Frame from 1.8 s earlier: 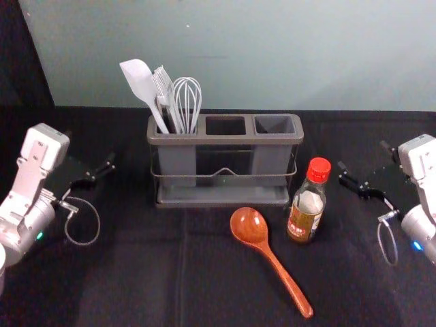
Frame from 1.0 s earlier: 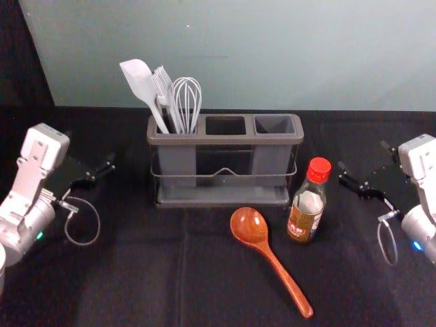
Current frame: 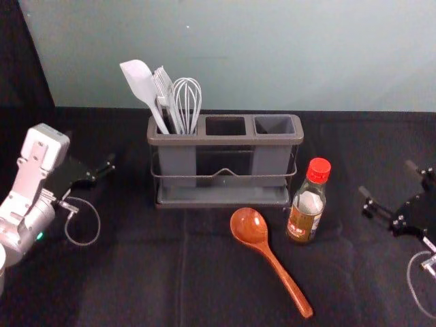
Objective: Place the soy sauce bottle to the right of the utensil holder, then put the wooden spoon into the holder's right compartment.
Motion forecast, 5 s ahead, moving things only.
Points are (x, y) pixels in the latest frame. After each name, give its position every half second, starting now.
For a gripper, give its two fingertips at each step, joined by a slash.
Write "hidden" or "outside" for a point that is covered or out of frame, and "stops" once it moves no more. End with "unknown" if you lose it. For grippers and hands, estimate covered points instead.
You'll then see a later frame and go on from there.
soy sauce bottle with red cap: (308, 202) (308, 202) (308, 202) (309, 201) (313, 198) (317, 196) (329, 177) (329, 171) (326, 167) (323, 163) (317, 162)
robot's right gripper: (361, 192)/(405, 166) (331, 199)/(369, 171) (301, 190)/(337, 163) (296, 185)/(328, 161) (302, 179)/(319, 166) (317, 168)/(331, 158) (331, 148)/(345, 139) (330, 144)/(344, 135) (330, 140)/(344, 132) (322, 136)/(336, 127) (316, 134)/(330, 126)

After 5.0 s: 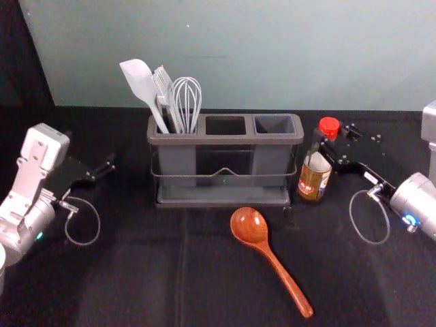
robot's right gripper: (316, 134)/(330, 126) (313, 135)/(336, 122) (332, 148)/(369, 127) (335, 184)/(374, 157) (305, 222)/(339, 189) (283, 238)/(314, 206) (263, 243)/(291, 211) (247, 244)/(276, 216) (239, 240)/(269, 215) (234, 236)/(264, 212) (231, 234)/(262, 209)

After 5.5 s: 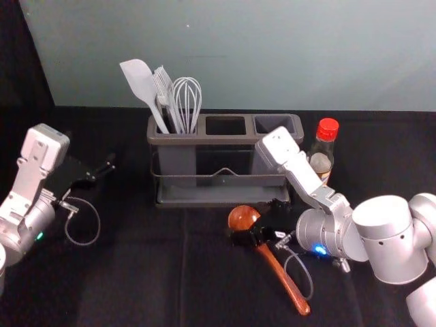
wooden spoon: (264, 251) (264, 251) (264, 251) (264, 251) (264, 241) (273, 215) (296, 174) (305, 133) (305, 98) (291, 70) (279, 46)
robot's right gripper: (229, 235)/(259, 209) (227, 236)/(257, 210) (228, 239)/(258, 213) (231, 239)/(258, 215) (229, 233)/(255, 210) (232, 196)/(261, 170) (260, 151)/(294, 125) (277, 109)/(315, 82) (274, 66)/(314, 42) (260, 39)/(301, 17) (251, 15)/outside

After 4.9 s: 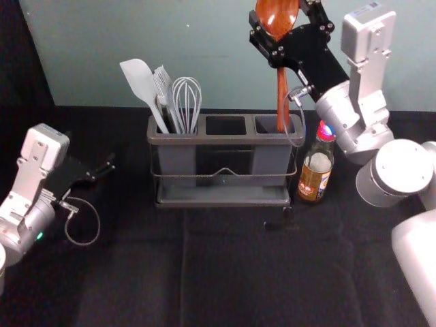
wooden spoon: (280, 48) (275, 46) (271, 62) (269, 75) (269, 87) (274, 99) (274, 112) (274, 121) (272, 126) (264, 127) (263, 126)
robot's right gripper: (252, 17)/outside (249, 15)/outside (245, 28)/(284, 9) (241, 45)/(279, 26) (244, 55)/(281, 36) (249, 66)/(286, 48) (251, 82)/(287, 64) (255, 92)/(291, 74) (253, 97)/(296, 76) (259, 90)/(304, 69) (287, 98)/(336, 77)

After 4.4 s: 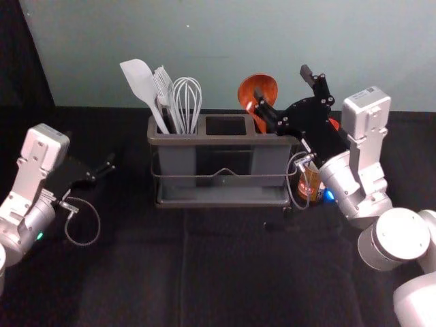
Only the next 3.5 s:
robot's right gripper: (256, 92)/(301, 71) (279, 93)/(327, 72) (334, 119)/(388, 99) (383, 117)/(435, 106) (352, 136)/(395, 119) (341, 154)/(378, 130) stops

